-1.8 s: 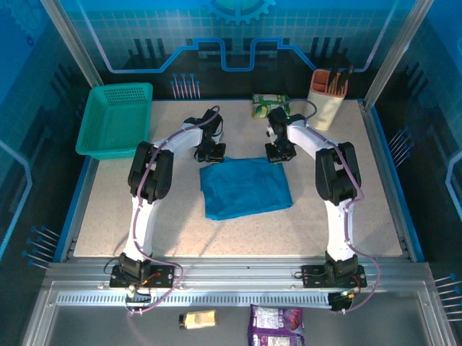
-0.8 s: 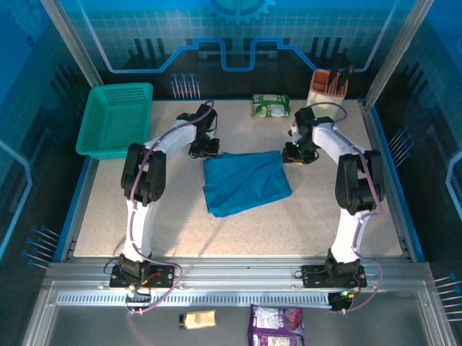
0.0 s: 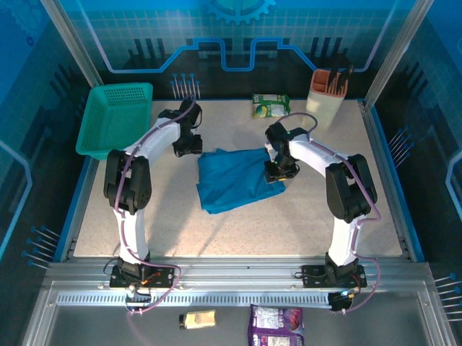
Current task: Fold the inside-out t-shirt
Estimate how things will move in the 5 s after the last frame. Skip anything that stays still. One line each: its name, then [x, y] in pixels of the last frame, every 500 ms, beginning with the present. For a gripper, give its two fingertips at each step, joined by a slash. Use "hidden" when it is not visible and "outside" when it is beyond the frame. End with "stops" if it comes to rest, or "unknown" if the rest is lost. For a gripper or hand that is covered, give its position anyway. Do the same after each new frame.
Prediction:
blue t-shirt: [240, 179] [240, 179] [238, 178] [237, 177] [236, 178] [237, 179] [242, 185] [241, 190] stops
robot's left gripper: [189, 153]/[197, 153] [218, 165]/[220, 165] [212, 168]/[213, 168] [210, 166]/[211, 166] [210, 164]/[212, 164] [215, 199]/[215, 199] [212, 210]/[212, 210] [231, 191]/[232, 191] [246, 183]/[246, 183] [241, 192]/[241, 192] [241, 192]/[241, 192]
robot's right gripper: [271, 181]/[279, 180] [270, 183]/[278, 181] [276, 186]/[279, 185] [284, 188]/[285, 188] [276, 183]/[283, 183] [254, 163]/[261, 165] [267, 179]/[273, 182] [277, 178]/[284, 181] [285, 184]/[292, 186] [284, 188]/[290, 190] [281, 191]/[286, 194]

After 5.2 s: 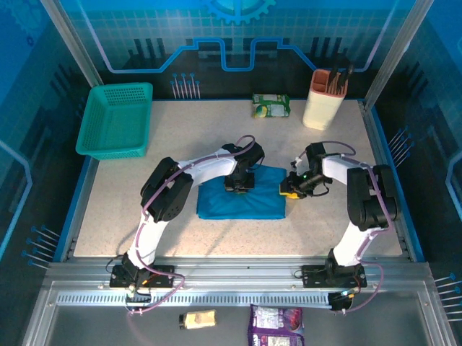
blue t-shirt: [241, 190] [241, 190] [257, 192] [263, 190] [253, 190] [247, 190] [244, 192] [238, 192] [234, 192] stops
robot's left gripper: [241, 192]/[242, 192] [242, 192]/[242, 192] [223, 183]/[224, 183] [227, 193]/[227, 193] [231, 193]/[231, 193] [231, 194]/[231, 194] [216, 200]/[219, 198] [219, 202]/[219, 202] [219, 202]/[219, 202] [202, 202]/[204, 201] [223, 192]/[223, 192]
robot's right gripper: [280, 193]/[286, 195] [281, 194]/[282, 194] [298, 192]/[298, 192] [292, 178]/[293, 178] [255, 183]/[256, 183] [232, 185]/[233, 185] [229, 187]/[230, 187] [227, 188]/[227, 188] [217, 187]/[217, 187] [213, 186]/[217, 191] [233, 185]/[237, 188]

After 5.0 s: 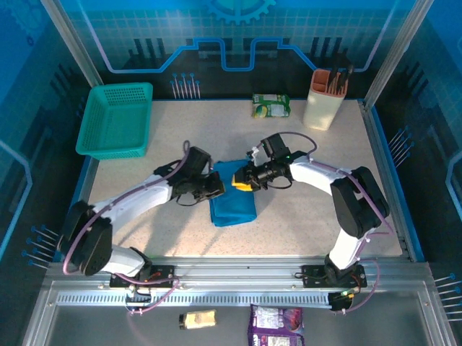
robot's left gripper: [222, 192]/[222, 192] [222, 220]/[222, 220] [203, 197]/[204, 197] [202, 178]/[203, 178] [225, 188]/[225, 188] [217, 201]/[217, 200] [209, 171]/[210, 171] [203, 175]/[204, 175] [203, 176]/[204, 176] [208, 179]/[208, 179] [209, 179]/[209, 179]
robot's right gripper: [233, 184]/[237, 187] [239, 209]/[242, 211] [233, 173]/[237, 175] [249, 185]/[253, 186] [241, 189]/[245, 191] [248, 199]/[251, 200] [247, 170]/[250, 171] [259, 172]/[265, 173] [256, 174]/[262, 175] [256, 169]/[257, 169] [268, 183]/[268, 183]

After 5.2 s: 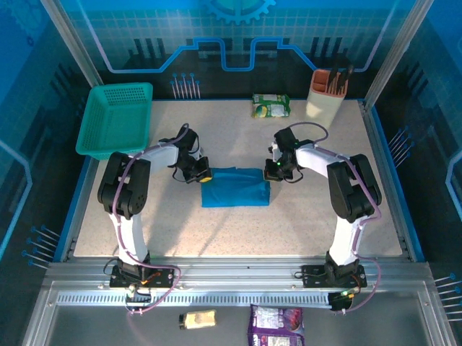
blue t-shirt: [235, 187] [240, 185] [243, 184] [245, 183] [246, 183] [246, 183] [246, 183] [246, 183] [247, 183] [254, 182] [283, 173]
robot's left gripper: [209, 179]/[209, 179] [225, 170]/[226, 170] [247, 186]/[247, 186] [251, 185]/[251, 185] [251, 186]/[251, 186] [251, 186]/[251, 186] [251, 186]/[251, 186] [251, 186]/[251, 186] [249, 186]/[249, 186] [219, 176]/[220, 176] [216, 176]/[216, 176]
robot's right gripper: [267, 179]/[267, 179] [267, 167]/[268, 167] [275, 170]/[283, 171] [263, 182]/[268, 184] [270, 176]/[281, 179] [269, 184]/[282, 188] [271, 184]/[272, 185] [269, 186]/[277, 189] [271, 187]/[271, 187] [276, 183]/[277, 183] [302, 162]/[303, 162]

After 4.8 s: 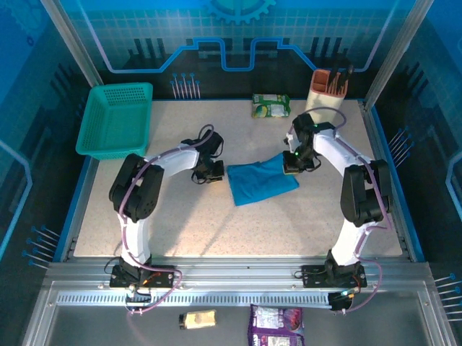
blue t-shirt: [261, 180] [317, 163] [296, 187] [277, 194] [258, 201] [239, 208] [242, 203] [245, 197] stops
robot's left gripper: [217, 180]/[218, 180] [213, 177]/[213, 177] [202, 183]/[203, 183] [177, 178]/[179, 177] [205, 189]/[206, 189] [226, 225]/[227, 225] [230, 204]/[231, 204] [225, 166]/[230, 165] [215, 174]/[223, 174] [216, 176]/[223, 176] [216, 174]/[217, 174]
robot's right gripper: [287, 173]/[287, 173] [331, 145]/[332, 145] [276, 179]/[276, 179] [206, 211]/[214, 207] [214, 184]/[224, 184] [247, 200]/[255, 202] [269, 193]/[276, 196] [282, 189]/[291, 194] [279, 197]/[287, 201] [278, 193]/[283, 196] [278, 188]/[279, 188]

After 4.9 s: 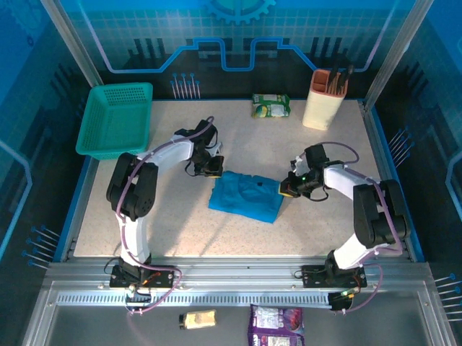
blue t-shirt: [246, 196] [246, 191] [247, 188] [247, 188] [248, 188] [252, 189] [255, 189] [256, 185] [266, 179] [306, 161] [325, 151]
robot's left gripper: [219, 176]/[219, 176] [213, 173]/[213, 173] [210, 168]/[217, 167] [225, 187]/[225, 187] [223, 197]/[223, 197] [229, 202]/[229, 202] [225, 199]/[231, 197] [208, 199]/[215, 196] [205, 197]/[211, 195] [204, 198]/[211, 196] [206, 190]/[213, 187]
robot's right gripper: [280, 192]/[280, 192] [281, 185]/[281, 185] [281, 183]/[288, 185] [249, 189]/[255, 191] [227, 175]/[231, 177] [231, 176]/[236, 177] [240, 180]/[258, 178] [242, 200]/[267, 195] [253, 187]/[277, 184] [294, 168]/[317, 167] [319, 159]/[342, 154]

